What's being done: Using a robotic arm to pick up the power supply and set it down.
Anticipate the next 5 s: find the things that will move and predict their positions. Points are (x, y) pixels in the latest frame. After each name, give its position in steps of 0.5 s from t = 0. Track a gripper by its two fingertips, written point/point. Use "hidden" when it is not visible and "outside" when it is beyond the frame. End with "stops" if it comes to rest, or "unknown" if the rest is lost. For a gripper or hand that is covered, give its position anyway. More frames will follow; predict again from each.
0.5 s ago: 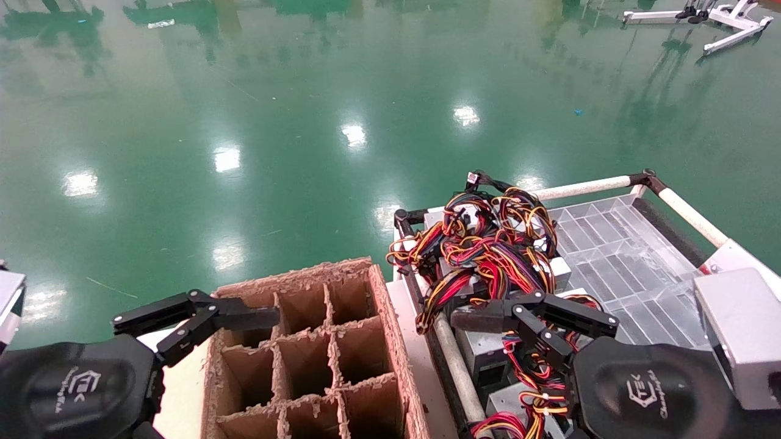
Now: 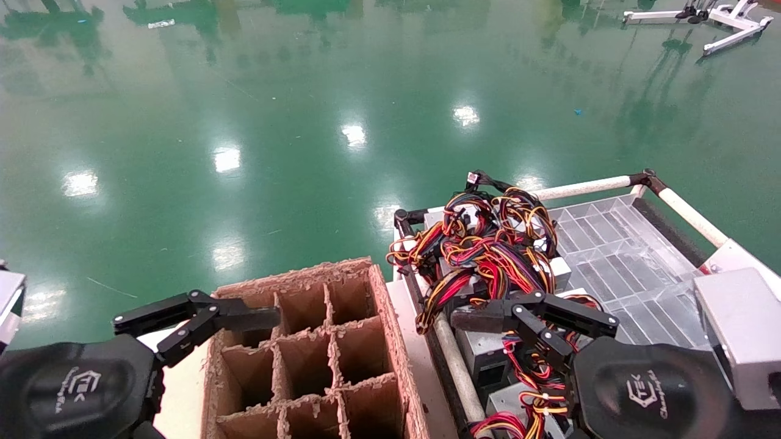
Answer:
grey power supply with coloured cables: hidden hidden hidden hidden hidden hidden hidden (388, 409) (488, 238) (635, 265) (695, 324)
robot's left gripper: outside/(279, 315) outside/(284, 321) (296, 410)/(296, 342) (302, 383)/(301, 363) (302, 376)/(302, 369) (302, 382)/(302, 364) (297, 408)/(297, 343) outside/(285, 323) outside/(279, 315) stops
robot's right gripper: outside/(460, 352) outside/(429, 422) outside outside outside outside outside (428, 367)/(428, 362) (535, 210)/(536, 205) (713, 181)/(714, 177) (760, 255)/(761, 251)

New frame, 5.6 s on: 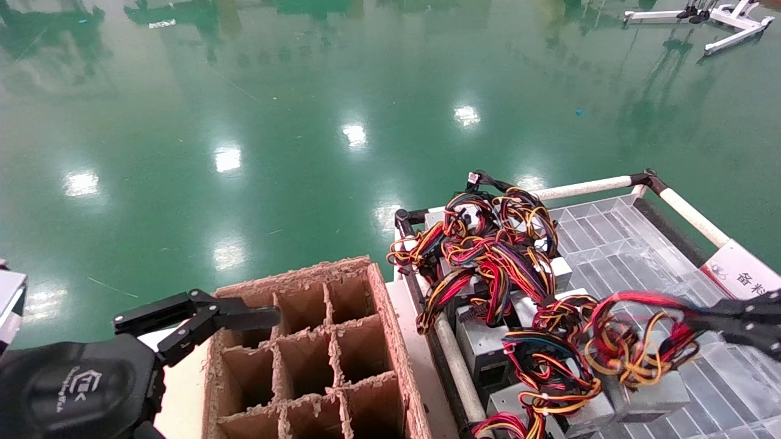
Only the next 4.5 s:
grey power supply with coloured cables: (637, 370) (627, 392) (622, 387) (618, 380) (616, 376) (622, 387) (620, 391) stops
robot's right gripper: (696, 326)/(696, 322) (667, 356)/(667, 352) (648, 338)/(649, 334) (636, 324)/(637, 321) (657, 339)/(658, 336) (668, 367)/(669, 365) (673, 358)/(677, 346) (652, 352)/(660, 318) (592, 380)/(594, 319) (539, 414)/(536, 329)

